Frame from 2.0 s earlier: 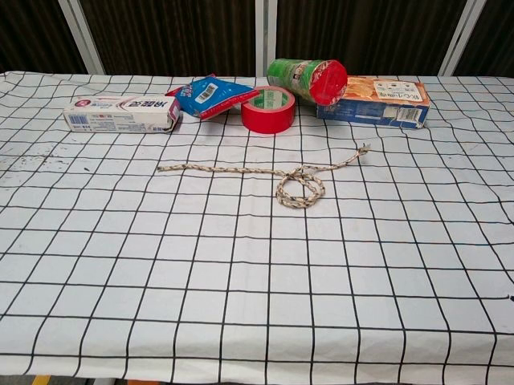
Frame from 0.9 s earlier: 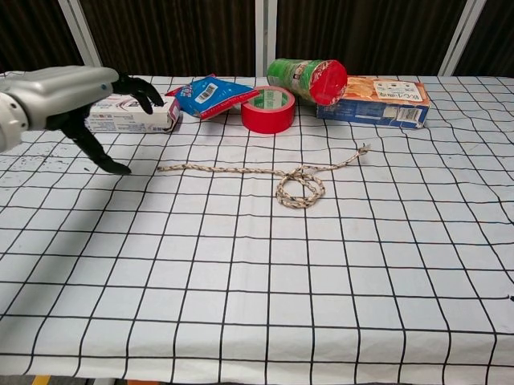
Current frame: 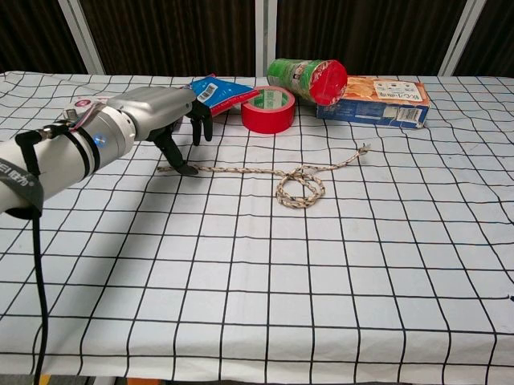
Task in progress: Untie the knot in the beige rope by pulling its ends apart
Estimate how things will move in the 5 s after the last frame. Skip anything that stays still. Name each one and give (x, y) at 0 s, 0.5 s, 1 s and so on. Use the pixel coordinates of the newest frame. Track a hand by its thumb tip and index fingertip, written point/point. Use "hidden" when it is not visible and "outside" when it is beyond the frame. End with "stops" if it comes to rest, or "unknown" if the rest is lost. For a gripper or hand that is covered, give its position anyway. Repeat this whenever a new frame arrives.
beige braided rope: (281, 176) (281, 176) (281, 176) (281, 176) (281, 176) (281, 176) (281, 176) (275, 175) (267, 174) stops
left robot hand: (196, 172)/(196, 144) (194, 171)/(195, 144) (195, 173)/(190, 153) (200, 170)/(192, 155) (201, 171)/(191, 160) (203, 168)/(193, 161) (204, 167)/(193, 162) (196, 163)/(183, 158) (187, 162)/(173, 157) stops

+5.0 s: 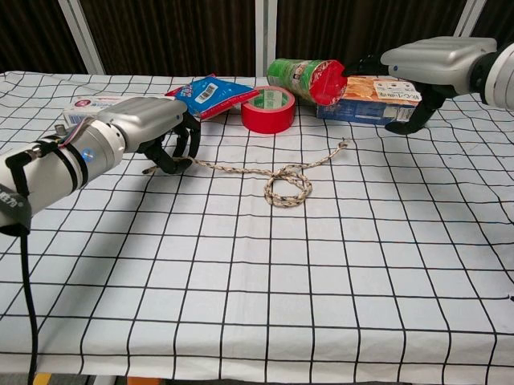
left robot hand: (190, 161)/(177, 156) (186, 164)/(172, 159) (185, 164)/(171, 160) (185, 165)/(172, 160) (184, 164)/(170, 160) (182, 164)/(168, 160) (181, 165)/(167, 160) (180, 165)/(166, 160) (180, 165)/(166, 160) (180, 165)/(166, 160) (177, 163)/(163, 158)
right robot hand: (386, 127)/(343, 74) (362, 146)/(324, 95) (356, 156)/(322, 111) (352, 157)/(326, 130) (347, 158)/(326, 138) (349, 159)/(334, 146) (347, 161)/(336, 150) (346, 162)/(338, 152) (343, 161)/(338, 153) (341, 157)/(337, 153) (343, 154)/(340, 151)

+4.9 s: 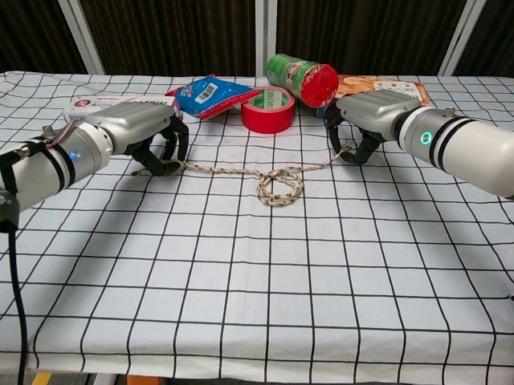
beige braided rope: (260, 176) (256, 172) (257, 169) (265, 170) (266, 159) (273, 184) (282, 184) (285, 176) (286, 176) (287, 176) (294, 180)
left robot hand: (179, 164)/(165, 160) (165, 155)/(151, 150) (126, 143)/(110, 140) (85, 138)/(67, 136) (53, 145)/(35, 143) (71, 153)/(54, 150) (81, 151)/(64, 147) (84, 154)/(68, 151) (85, 158)/(69, 155) (84, 162)/(69, 157) (79, 162)/(72, 158)
right robot hand: (341, 155)/(338, 152) (354, 149)/(351, 146) (410, 151)/(406, 147) (483, 156)/(480, 152) (512, 166)/(512, 161) (512, 180)/(512, 174) (512, 189)/(512, 183) (512, 186)/(512, 181) (512, 188)/(512, 183) stops

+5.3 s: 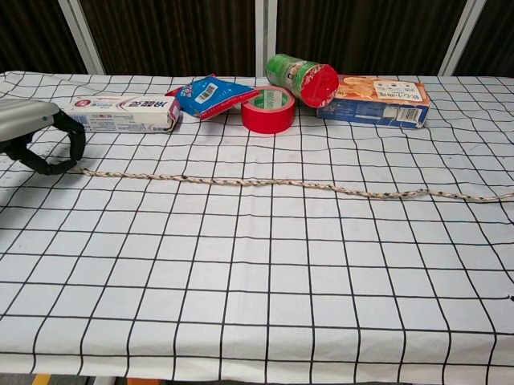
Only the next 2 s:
left robot hand: (76, 162)/(75, 159) (68, 148)/(67, 144) (44, 128)/(42, 113) (18, 114)/(12, 82) outside

